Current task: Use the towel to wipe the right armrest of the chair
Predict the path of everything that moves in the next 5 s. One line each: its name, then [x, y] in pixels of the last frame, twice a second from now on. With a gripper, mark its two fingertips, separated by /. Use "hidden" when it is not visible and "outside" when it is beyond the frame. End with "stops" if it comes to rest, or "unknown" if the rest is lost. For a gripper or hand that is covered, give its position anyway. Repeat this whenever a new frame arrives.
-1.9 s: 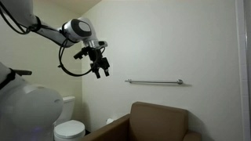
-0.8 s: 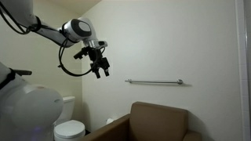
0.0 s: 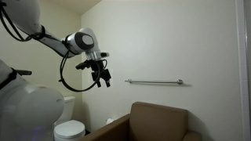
gripper: [109, 87]/[100, 87] [108, 106]/[101, 105] [108, 106]/[100, 106] [117, 123]/[109, 120] [119, 136]/[111, 130] [120, 138]/[112, 132] outside outside outside outside outside

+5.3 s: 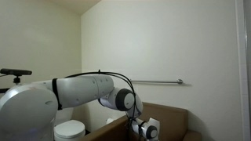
white patterned towel: hidden hidden hidden hidden [147, 138] [147, 133] [168, 123] [184, 128] [196, 136] [197, 138] hidden
gripper: outside outside outside outside [145, 136]/[144, 135] [148, 129]/[146, 128] [167, 118]/[166, 118] [191, 122]/[190, 121] [195, 139]/[193, 139] outside outside

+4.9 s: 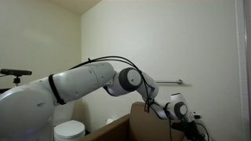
white patterned towel: hidden hidden [186, 127] [189, 134] [190, 135] [188, 139] [184, 133] [186, 134] [184, 139] hidden hidden
gripper: outside outside [185, 121]/[183, 120] [190, 137]/[188, 136] [194, 138]/[192, 137] outside [187, 134]/[185, 133] [183, 119]/[181, 119] outside outside outside

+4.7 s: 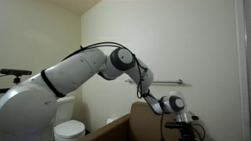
white patterned towel: hidden hidden [182, 126] [186, 139] hidden hidden [184, 134] [185, 134] [185, 139] hidden hidden
gripper: outside outside/[189, 139] [183, 120]/[181, 120] outside outside outside [185, 132]/[183, 131] [185, 131]/[183, 130] outside outside outside

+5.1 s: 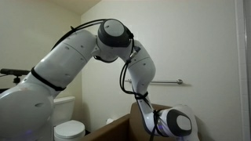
gripper: outside outside [181, 128]/[179, 128] outside outside outside outside [181, 139]/[179, 139] outside outside outside

